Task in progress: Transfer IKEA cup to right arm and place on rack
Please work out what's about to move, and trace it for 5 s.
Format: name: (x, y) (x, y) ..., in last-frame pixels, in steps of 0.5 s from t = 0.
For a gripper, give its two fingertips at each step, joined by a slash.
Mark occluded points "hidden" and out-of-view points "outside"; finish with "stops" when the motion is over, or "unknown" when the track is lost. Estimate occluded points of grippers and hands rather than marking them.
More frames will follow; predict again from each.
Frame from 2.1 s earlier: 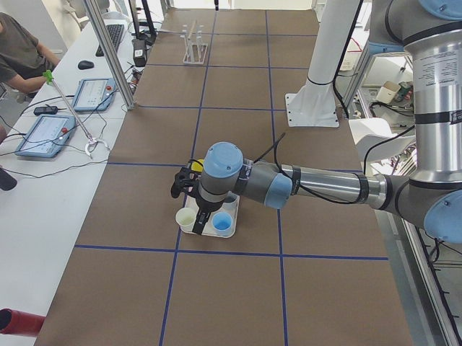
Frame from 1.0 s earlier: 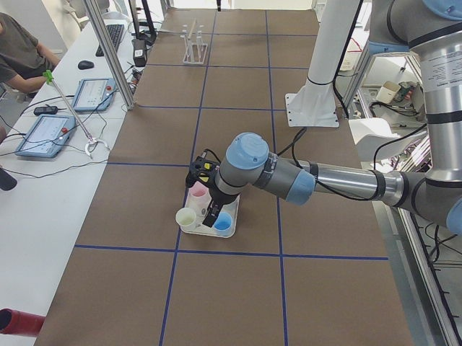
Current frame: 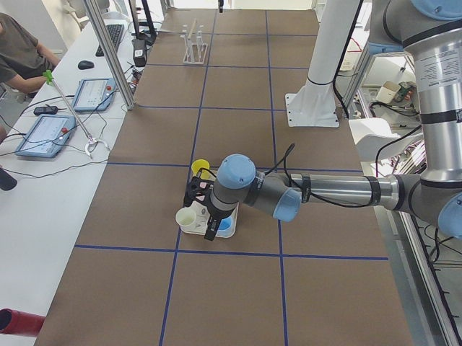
light blue cup: (222, 224) (222, 224) (222, 224) (223, 225) (224, 225) (213, 214) (203, 203) (193, 192) hidden hidden hidden
robot's left gripper: (208, 234)/(217, 210) (211, 243)/(220, 220) (210, 242)/(220, 221) (213, 240)/(223, 220) (218, 242)/(224, 226) (219, 226)/(219, 226) (202, 213)/(203, 212) (193, 196)/(193, 196) (203, 147)/(203, 147) (208, 105)/(208, 104) (209, 72)/(209, 72)
robot's right gripper: (220, 15)/(219, 11) (220, 15)/(219, 12) (220, 15)/(219, 12) (220, 15)/(219, 12) (221, 16)/(220, 13) (221, 17)/(220, 14) (220, 17)/(220, 14) (217, 16)/(217, 12) (207, 18)/(209, 15) (201, 28)/(204, 26) (200, 34)/(208, 37)

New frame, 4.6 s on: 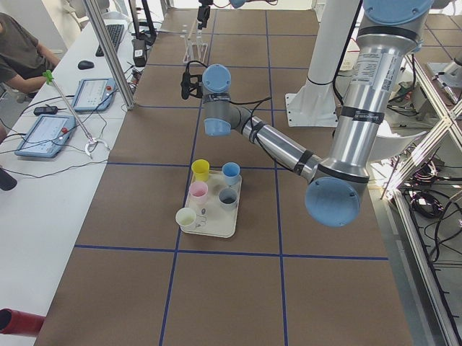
light blue cup: hidden hidden (204, 40) (203, 36) (203, 33) (205, 31) (206, 29) (206, 27) stops
robot's left gripper: (207, 96)/(207, 95) (210, 69)/(210, 69) (209, 54)/(209, 53) (206, 45)/(206, 45) (206, 42)/(206, 41) (208, 41)/(208, 41) (209, 40)/(209, 39) (209, 36)/(209, 35) stops
robot's right gripper: (200, 32)/(204, 30) (199, 31)/(208, 36) (196, 20)/(207, 33) (197, 17)/(208, 32) (198, 17)/(208, 32) (197, 16)/(208, 32) (196, 15)/(207, 31) (197, 16)/(207, 32) (197, 17)/(208, 32) (198, 17)/(209, 33) (199, 20)/(207, 32)

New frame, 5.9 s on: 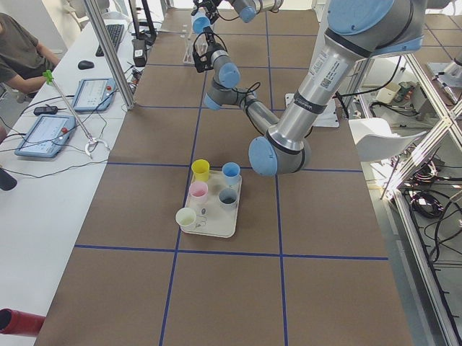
light blue cup: (200, 23) (190, 24) (185, 25) (187, 27) (190, 29) (195, 30) (199, 30) (201, 31) stops
robot's left gripper: (209, 47)/(205, 29) (207, 55)/(204, 37) stops
robot's right gripper: (193, 18)/(201, 29) (182, 19)/(188, 26) (179, 20)/(185, 21) (184, 24)/(189, 22) (185, 29)/(190, 25) (188, 28)/(193, 25) (195, 28)/(199, 24) (196, 29)/(201, 25) stops

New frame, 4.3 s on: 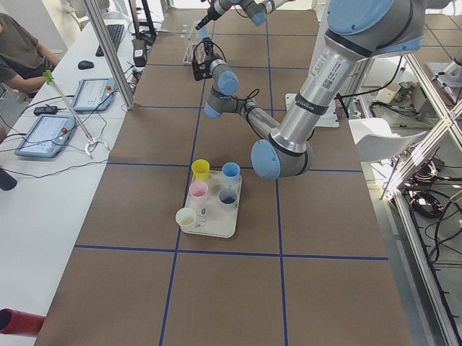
light blue cup: (201, 32) (201, 34) (201, 35) (200, 38) (199, 41) stops
robot's left gripper: (207, 58)/(204, 41) (207, 58)/(204, 40) (207, 58)/(204, 40) (207, 58)/(204, 40) (207, 58)/(204, 40) (206, 58)/(204, 41) (194, 78)/(194, 59) (160, 121)/(167, 103) (131, 184)/(147, 172) (127, 223)/(144, 209) (140, 232)/(153, 216)
robot's right gripper: (196, 31)/(201, 26) (196, 31)/(201, 27) (196, 33)/(201, 28) (197, 35)/(201, 30) (198, 38)/(202, 33) (196, 40)/(202, 33) (197, 38)/(203, 32) (203, 37)/(209, 32) (207, 37)/(211, 33) stops

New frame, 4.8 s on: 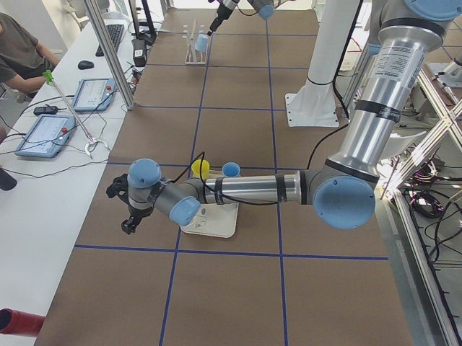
pale cream cup: (186, 219) (186, 219) (186, 219) (186, 218) (186, 218) (186, 207) (188, 168) (190, 129) (194, 90) (207, 52) (217, 33)
robot's left gripper: (134, 230)/(148, 215) (149, 231)/(160, 214) (163, 235)/(174, 218) (170, 235)/(180, 218) (177, 231)/(185, 219) (180, 222)/(181, 222) (169, 202)/(169, 201) (171, 156)/(172, 155) (197, 94)/(197, 94) (212, 58)/(211, 57) (222, 39)/(222, 39)
robot's right gripper: (208, 37)/(213, 33) (209, 37)/(213, 33) (209, 38)/(213, 33) (209, 38)/(213, 34) (209, 38)/(214, 34) (212, 40)/(216, 36) (212, 38)/(217, 35) (212, 37)/(217, 33) (215, 32)/(220, 30) (216, 29)/(222, 28) (210, 22)/(218, 26)

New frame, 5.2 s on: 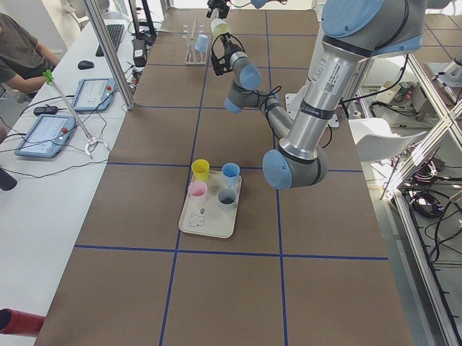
robot's left gripper: (222, 39)/(222, 38) (222, 36)/(222, 36) (221, 35)/(220, 35) (220, 35)/(219, 34) (219, 33)/(219, 33) (219, 33)/(219, 33) (221, 32)/(221, 31) (224, 31)/(224, 30) stops
robot's right gripper: (208, 19)/(216, 26) (206, 12)/(215, 25) (210, 9)/(218, 25) (215, 11)/(222, 28) (216, 12)/(223, 29) (216, 12)/(223, 29) (215, 11)/(222, 29) (215, 12)/(222, 30) (215, 14)/(222, 30) stops

